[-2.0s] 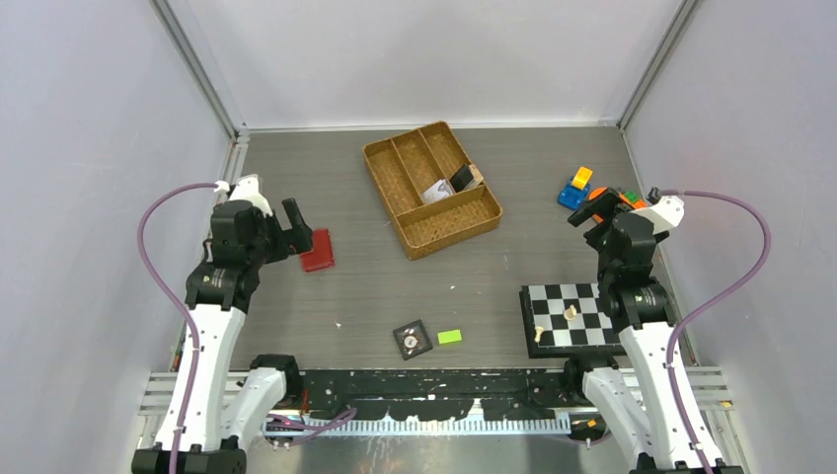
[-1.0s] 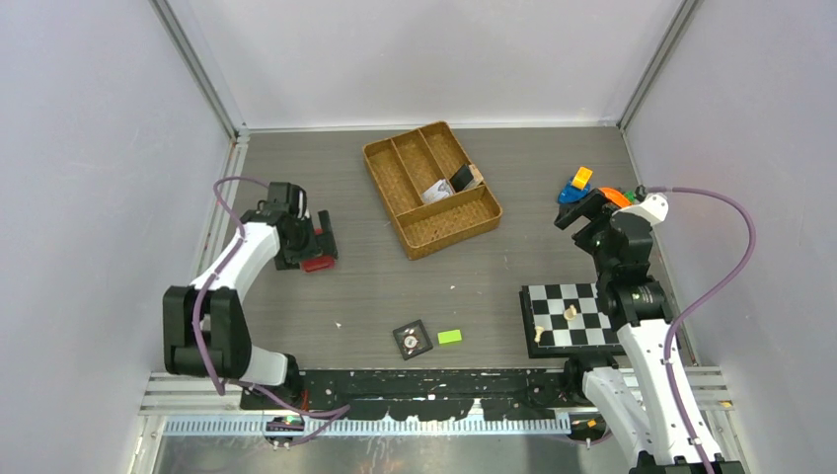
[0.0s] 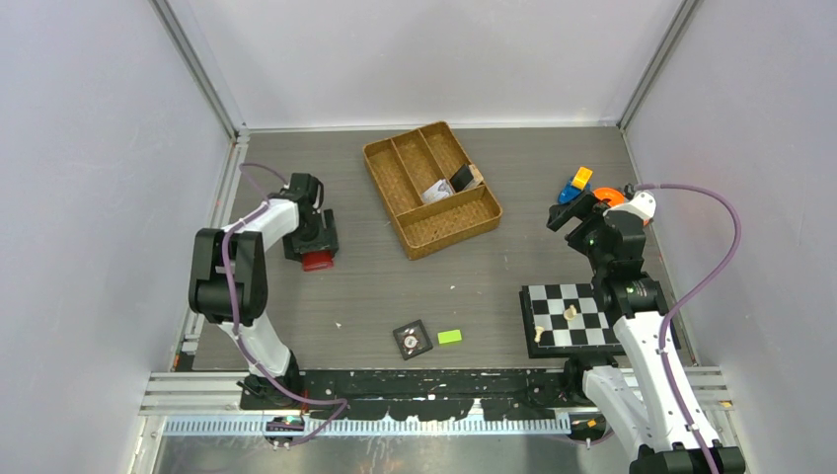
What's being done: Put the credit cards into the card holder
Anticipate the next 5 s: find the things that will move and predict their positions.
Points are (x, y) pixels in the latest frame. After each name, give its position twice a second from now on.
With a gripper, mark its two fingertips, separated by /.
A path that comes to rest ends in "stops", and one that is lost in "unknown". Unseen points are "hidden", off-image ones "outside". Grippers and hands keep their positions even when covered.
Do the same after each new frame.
red card holder: (316, 250) (316, 249) (354, 244) (391, 238) (400, 238) (411, 240) (420, 242) (417, 251) stops
robot's left gripper: (303, 259)/(332, 253) (305, 255)/(331, 253) (329, 231)/(351, 231) (380, 238)/(396, 244) (388, 243)/(403, 250) (385, 242)/(409, 254) (382, 236)/(405, 249) (400, 241)/(418, 251) (404, 244)/(417, 251) stops
robot's right gripper: (555, 208)/(586, 228) (553, 209)/(584, 228) (527, 209)/(555, 223) (433, 218)/(456, 225) (397, 222)/(420, 230) (410, 226)/(413, 227) (427, 228)/(430, 228) (419, 236)/(422, 235) stops

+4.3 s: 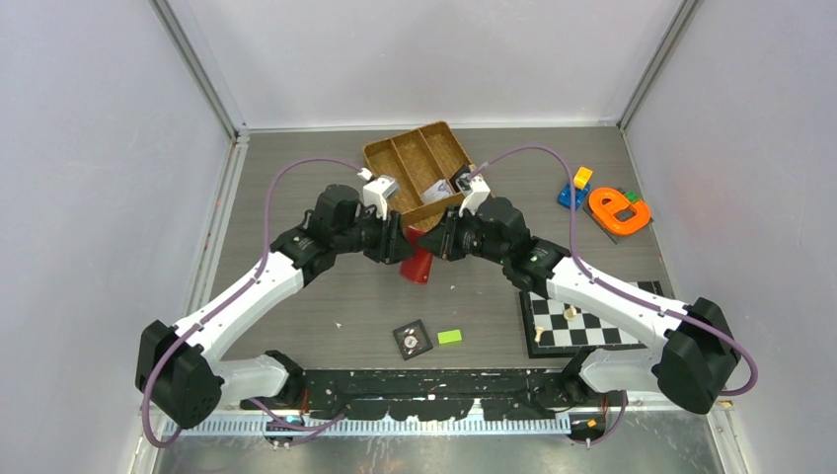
red card holder: (417, 255) (419, 255) (421, 255) (422, 255) (444, 250) (443, 265) (446, 269) (448, 277) (434, 267) (433, 267) (435, 276)
robot's left gripper: (405, 246)/(415, 251) (405, 245)/(413, 249) (409, 248)/(412, 250) (406, 254)/(406, 254) (385, 241)/(407, 252) (411, 252)/(426, 264) (420, 262)/(424, 266) (429, 276)/(429, 276) (429, 284)/(430, 284) (418, 282)/(419, 282) (398, 283)/(399, 283)
robot's right gripper: (419, 241)/(421, 241) (421, 240)/(424, 240) (423, 240)/(426, 239) (425, 240)/(428, 240) (447, 237)/(450, 236) (445, 248)/(447, 247) (447, 253)/(449, 252) (455, 259)/(460, 259) (449, 266)/(473, 268) (453, 267)/(470, 268) (442, 265)/(456, 265)

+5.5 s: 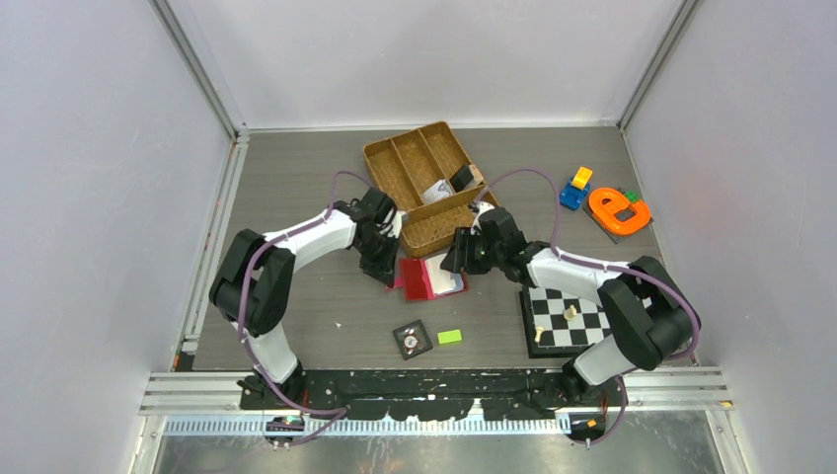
robot's left gripper: (391, 284)/(392, 284) (390, 285)/(391, 285) (390, 286)/(391, 286) (389, 286)/(390, 287) (363, 265)/(376, 265) (366, 257)/(387, 256) (385, 256)/(407, 254) (395, 263)/(420, 266) (415, 272)/(444, 282) (412, 274)/(444, 286) (413, 277)/(444, 290)
robot's right gripper: (442, 266)/(456, 266) (443, 273)/(455, 274) (431, 276)/(443, 277) (414, 280)/(425, 280) (400, 287)/(412, 286) (389, 287)/(408, 285) (402, 274)/(423, 270) (443, 257)/(464, 260) (459, 261)/(476, 268) (469, 263)/(486, 271) (470, 264)/(486, 272)

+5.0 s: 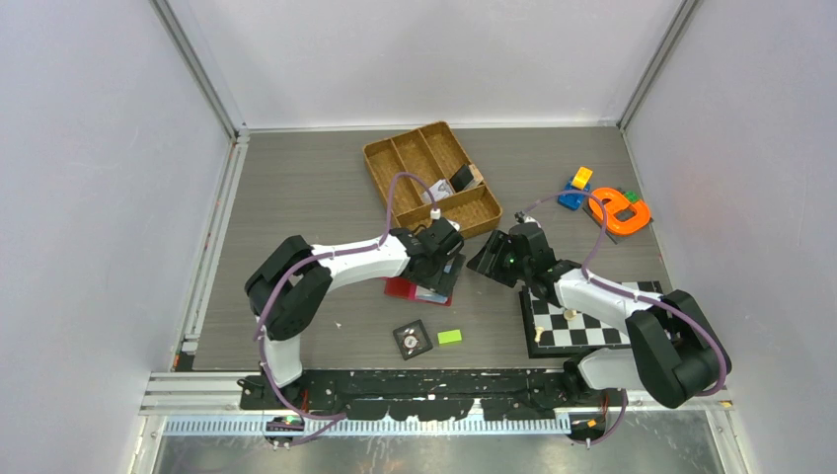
red card holder: (420, 282) (412, 281) (404, 280) (396, 279) (389, 278) (383, 276) (381, 276) (380, 274) (381, 274) (386, 276) (388, 276)
robot's left gripper: (413, 277)/(445, 290) (408, 271)/(435, 283) (407, 267)/(426, 276) (400, 271)/(412, 276) (399, 273)/(400, 273) (386, 264)/(387, 264) (350, 256)/(369, 257) (344, 266)/(363, 265) (351, 270)/(358, 269) (356, 274)/(359, 274) (357, 274)/(360, 274)
robot's right gripper: (470, 264)/(486, 272) (469, 264)/(486, 272) (469, 264)/(485, 272) (462, 264)/(478, 271) (456, 267)/(472, 274) (426, 265)/(440, 271) (409, 266)/(420, 270) (404, 265)/(413, 269) (402, 265)/(410, 269) (405, 262)/(414, 265) (410, 263)/(419, 267)

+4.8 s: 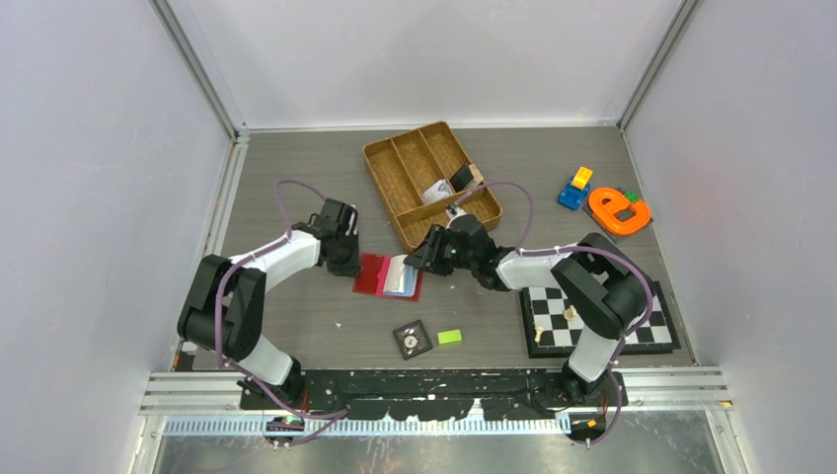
robot's left gripper: (356, 274)/(360, 274) (357, 274)/(360, 274) (357, 274)/(360, 274) (357, 274)/(359, 274) (362, 275)/(364, 275) (364, 276)/(366, 276) (356, 272)/(364, 272) (354, 260)/(373, 258) (359, 273)/(379, 271) (347, 263)/(379, 259) (340, 216)/(376, 218)
robot's right gripper: (405, 261)/(414, 265) (410, 263)/(420, 266) (408, 272)/(418, 275) (409, 272)/(415, 274) (405, 270)/(409, 271) (397, 268)/(402, 269) (406, 274)/(410, 275) (407, 273)/(411, 274) (423, 266)/(435, 267) (461, 208)/(492, 210) (457, 180)/(488, 176)

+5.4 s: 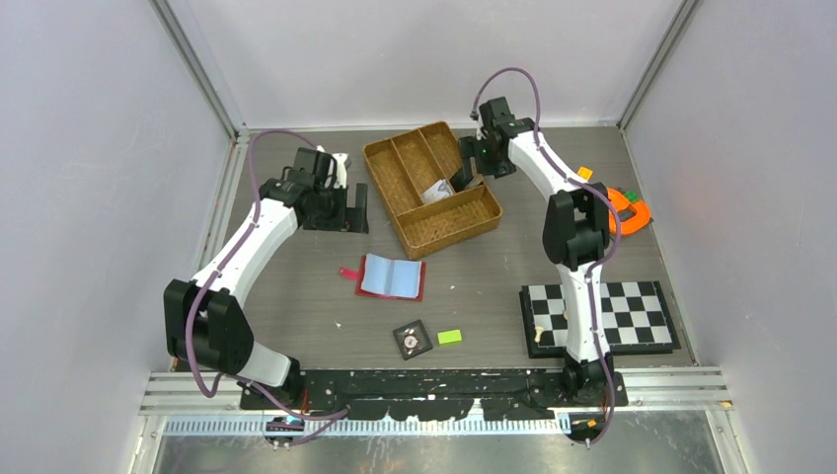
robot's right gripper: (465, 181)/(493, 176) (464, 185)/(492, 180) (467, 182)/(492, 177) (472, 175)/(491, 171) (476, 173)/(484, 172) stops

